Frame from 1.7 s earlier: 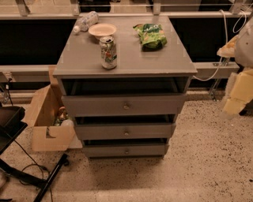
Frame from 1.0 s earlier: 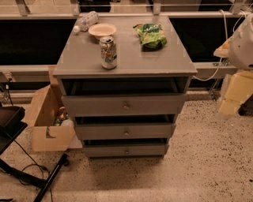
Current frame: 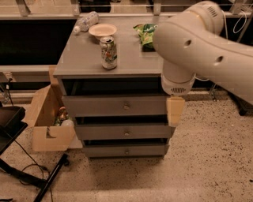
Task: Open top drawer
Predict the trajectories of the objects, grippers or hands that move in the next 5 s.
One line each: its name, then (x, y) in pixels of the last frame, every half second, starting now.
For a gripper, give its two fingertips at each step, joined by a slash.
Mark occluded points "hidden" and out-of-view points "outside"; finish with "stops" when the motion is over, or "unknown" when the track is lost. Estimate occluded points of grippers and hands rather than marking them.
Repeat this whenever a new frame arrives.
robot gripper: (173, 126)/(171, 118) (168, 126)/(166, 119) (162, 125)/(161, 118) (157, 123)/(156, 117) (155, 123)/(155, 117) (155, 124)/(154, 118) (154, 123)/(153, 117) (153, 121)/(153, 116) (154, 119)/(154, 114) (156, 116)/(155, 112) (156, 115)/(156, 111)

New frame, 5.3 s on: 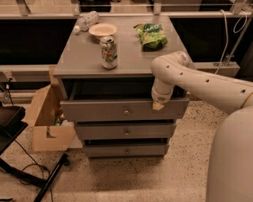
gray wooden drawer: (125, 99) (125, 99) (125, 99) (125, 100) (125, 100) (125, 100) (125, 100) (125, 102) (125, 104) (125, 105) (125, 107)
robot gripper: (157, 116)/(156, 111) (157, 116)/(156, 111) (157, 116)/(156, 111) (157, 120)/(156, 115) (157, 125)/(157, 118) (156, 125)/(156, 119) (153, 128)/(153, 121) (155, 125)/(154, 119) stops

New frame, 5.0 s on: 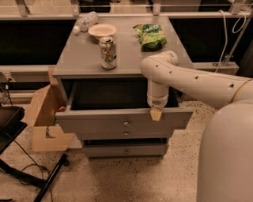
gray wooden drawer: (125, 107) (125, 108) (125, 109) (125, 109) (125, 109) (125, 110) (125, 110) (125, 111) (125, 116) (125, 121) (125, 123)
robot gripper: (155, 125)/(155, 120) (157, 126)/(156, 121) (157, 127)/(157, 122) (157, 129)/(157, 123) (157, 132)/(156, 125) (156, 135)/(156, 126) (157, 138)/(157, 129) (160, 140)/(159, 133) (163, 145)/(162, 139) (165, 149)/(164, 143) (167, 152)/(166, 146)

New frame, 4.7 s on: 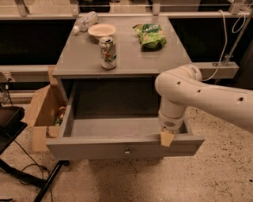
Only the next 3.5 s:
robot gripper: (165, 150)/(164, 144) (168, 153)/(167, 147) (169, 157)/(168, 150) (168, 161)/(167, 152) (167, 165)/(166, 154) (174, 155)/(174, 145) (182, 144)/(181, 135) (187, 137)/(185, 128)

